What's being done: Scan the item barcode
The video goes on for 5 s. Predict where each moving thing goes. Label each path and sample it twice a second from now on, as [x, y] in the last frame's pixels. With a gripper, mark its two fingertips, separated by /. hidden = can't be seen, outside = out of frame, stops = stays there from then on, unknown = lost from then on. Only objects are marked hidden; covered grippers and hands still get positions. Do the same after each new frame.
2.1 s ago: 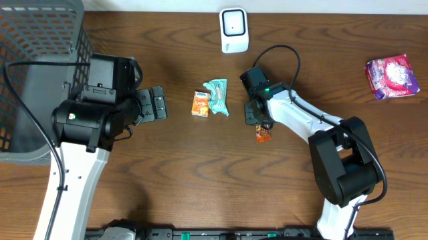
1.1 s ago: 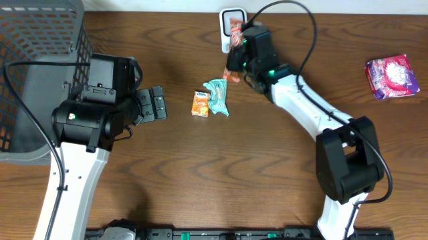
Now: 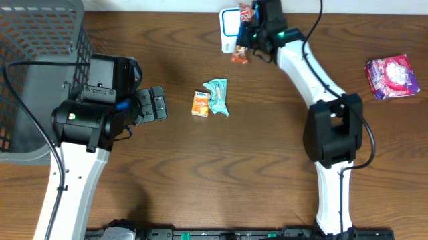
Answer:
red-orange candy bar: [243, 33] [316, 49] [353, 69] [367, 85] [368, 89] [367, 89] [367, 89] hidden [367, 89] stops
right gripper: [239, 36]/[245, 36] [310, 45]/[318, 45] [348, 64]/[356, 62] [361, 78]/[369, 78] [364, 73]/[382, 74] [343, 54]/[358, 59] [299, 53]/[309, 60] [252, 72]/[265, 77] [220, 92]/[234, 98] [205, 99]/[220, 106] [206, 97]/[222, 101]

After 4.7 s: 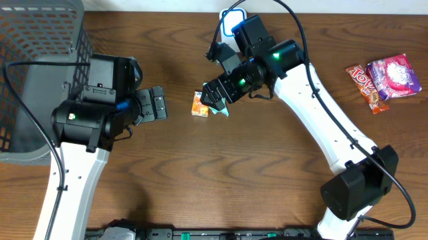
right gripper: [202, 99]/[217, 105] [209, 96]/[225, 99] [212, 93]/[230, 95] [212, 93]/[230, 95] [210, 94]/[229, 95] [209, 95]/[228, 95] [209, 95]/[228, 96] [209, 96]/[228, 97] [209, 98]/[229, 99] [211, 102]/[230, 102] [209, 96]/[229, 96]

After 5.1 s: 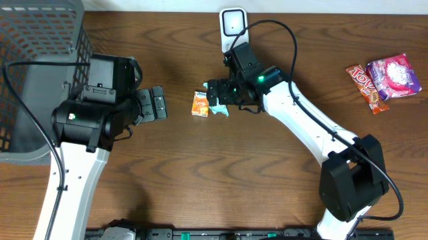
right gripper: [209, 95]/[229, 95] [211, 93]/[229, 93] [212, 93]/[230, 93] [213, 92]/[230, 92] [215, 91]/[232, 91] [215, 92]/[232, 92] [216, 92]/[232, 92] [216, 92]/[232, 92] [216, 91]/[232, 91] [216, 91]/[232, 91] [216, 88]/[233, 88]

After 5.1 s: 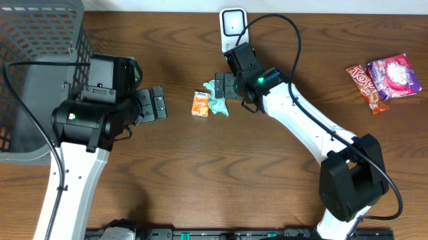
teal snack packet: [217, 97] [217, 97] [213, 96] [228, 104] [239, 107] [251, 109] [250, 117] stops
right gripper: [216, 87]/[233, 87] [213, 93]/[229, 93] [215, 104]/[226, 102] [225, 108]/[238, 108] [233, 109]/[249, 109] [241, 108]/[262, 113] [242, 110]/[263, 115] stops

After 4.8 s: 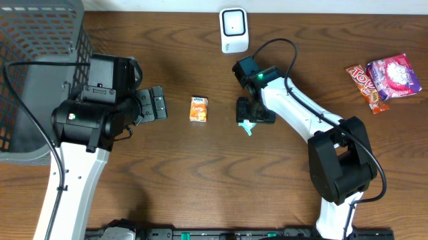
teal snack packet: [249, 117] [255, 115] [255, 115] [255, 116] [254, 117] [253, 118] [253, 116] [241, 107] [248, 117] stops
right gripper: [239, 112]/[262, 114] [245, 112]/[270, 111] [243, 109]/[270, 108] [243, 114]/[265, 112] [242, 119]/[261, 116] [241, 122]/[258, 119] [241, 119]/[258, 117] [245, 104]/[251, 107] [261, 115]/[266, 117] [260, 110]/[265, 113] [254, 106]/[263, 110]

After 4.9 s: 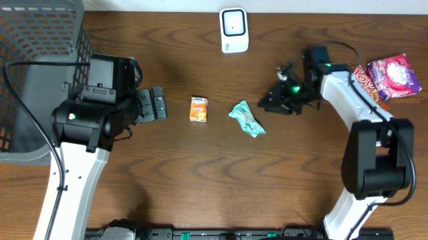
teal snack packet: [247, 119] [247, 119] [247, 119] [247, 120] [250, 116] [256, 109] [260, 100] [258, 98] [258, 101] [249, 91] [237, 76]
right gripper: [257, 103]/[265, 109] [246, 112]/[260, 112] [234, 122]/[254, 115] [234, 128]/[253, 121] [243, 122]/[255, 119] [253, 111]/[258, 114] [256, 101]/[260, 104] [254, 100]/[257, 102] [254, 103]/[258, 105] [247, 94]/[252, 95] [237, 81]/[243, 79]

